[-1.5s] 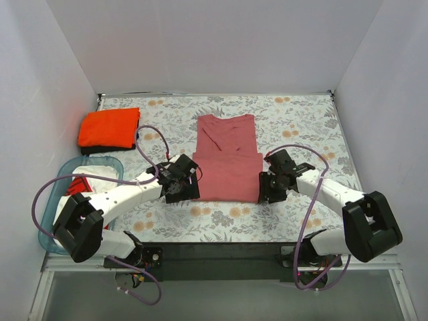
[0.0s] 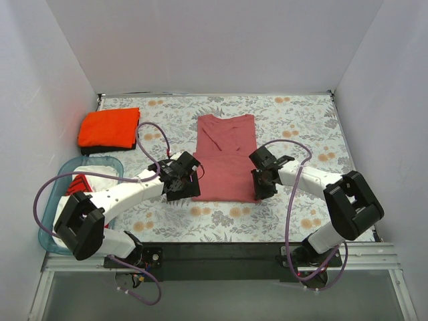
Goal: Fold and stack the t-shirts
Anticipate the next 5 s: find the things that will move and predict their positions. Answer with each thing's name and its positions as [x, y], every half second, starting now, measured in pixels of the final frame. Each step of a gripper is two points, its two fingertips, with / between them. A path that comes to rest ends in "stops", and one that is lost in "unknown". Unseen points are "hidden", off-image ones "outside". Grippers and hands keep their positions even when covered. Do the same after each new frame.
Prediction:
pink t-shirt: [227, 159] [227, 159] [227, 159] [227, 159] [226, 162] [222, 175] [219, 195] [218, 192] [219, 187] stops
robot's left gripper: [179, 198]/[196, 195] [180, 198]/[197, 195] [185, 200]/[197, 198] [188, 199]/[199, 198] [196, 199]/[198, 199] [190, 225]/[192, 224] [191, 233]/[193, 233] [182, 198]/[185, 198] [182, 177]/[184, 177] [184, 169]/[186, 169] [175, 164]/[188, 159]
robot's right gripper: [257, 199]/[261, 199] [258, 200]/[258, 200] [258, 200]/[258, 200] [258, 200]/[258, 200] [258, 200]/[258, 200] [256, 226]/[256, 226] [251, 228]/[251, 228] [247, 189]/[247, 189] [251, 172]/[251, 172] [248, 166]/[248, 166] [246, 157]/[254, 157]

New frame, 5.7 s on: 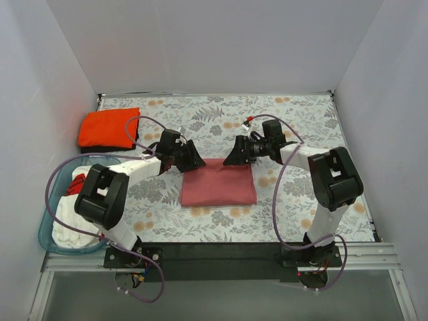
robot's left gripper: [197, 167]/[205, 164] [195, 160]/[201, 155] [188, 163]/[196, 157] [190, 200]/[193, 196] [185, 186]/[190, 182] [179, 187]/[184, 183] [176, 186]/[184, 180] [157, 182]/[173, 173] [146, 181]/[164, 170] [135, 181]/[153, 168] [133, 181]/[150, 168]
robot's right gripper: [224, 163]/[232, 163] [231, 155]/[237, 158] [232, 169]/[236, 171] [238, 190]/[241, 196] [214, 183]/[218, 185] [203, 191]/[207, 196] [222, 152]/[227, 157] [227, 151]/[235, 157] [212, 174]/[229, 164] [194, 199]/[205, 187] [186, 208]/[191, 201]

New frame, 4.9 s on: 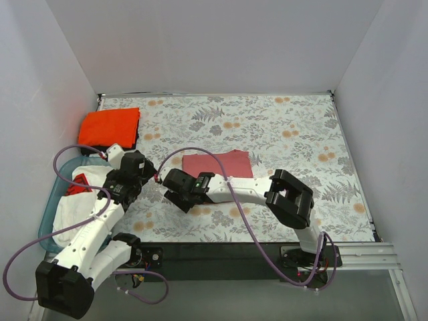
pink t-shirt: [219, 179] [219, 179] [221, 175] [221, 175] [221, 175] [221, 175] [219, 172] [196, 156] [168, 134] [133, 117] [115, 115]
robot's left gripper: [133, 181]/[149, 167] [135, 182]/[152, 168] [154, 186]/[169, 173] [176, 192]/[187, 176] [189, 195]/[198, 182] [188, 194]/[197, 182] [190, 184]/[191, 182] [165, 146]/[167, 145] [141, 117]/[144, 116] [106, 96]/[108, 96] [83, 104]/[85, 104]
robot's right gripper: [183, 206]/[189, 198] [190, 202]/[190, 202] [199, 193]/[199, 193] [197, 191]/[197, 191] [195, 194]/[195, 194] [194, 194]/[194, 194] [193, 194]/[195, 192] [228, 179]/[247, 171] [255, 181]/[275, 175] [253, 176]/[273, 169] [250, 173]/[270, 165]

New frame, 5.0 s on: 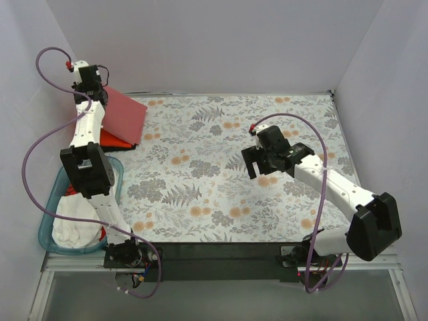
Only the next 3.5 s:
pink t-shirt: [116, 115] [109, 121] stops
robot's left gripper: [86, 103]/[88, 102] [78, 119]/[80, 118] [68, 132]/[82, 125] [106, 106]/[124, 94] [123, 148]/[143, 136] [97, 180]/[116, 165] [97, 185]/[113, 170] [106, 186]/[121, 171]
robot's right gripper: [250, 173]/[270, 165] [249, 172]/[268, 165] [250, 173]/[269, 166] [265, 161]/[288, 156] [297, 159]/[324, 161] [312, 170]/[339, 175] [311, 174]/[337, 178] [308, 173]/[334, 178]

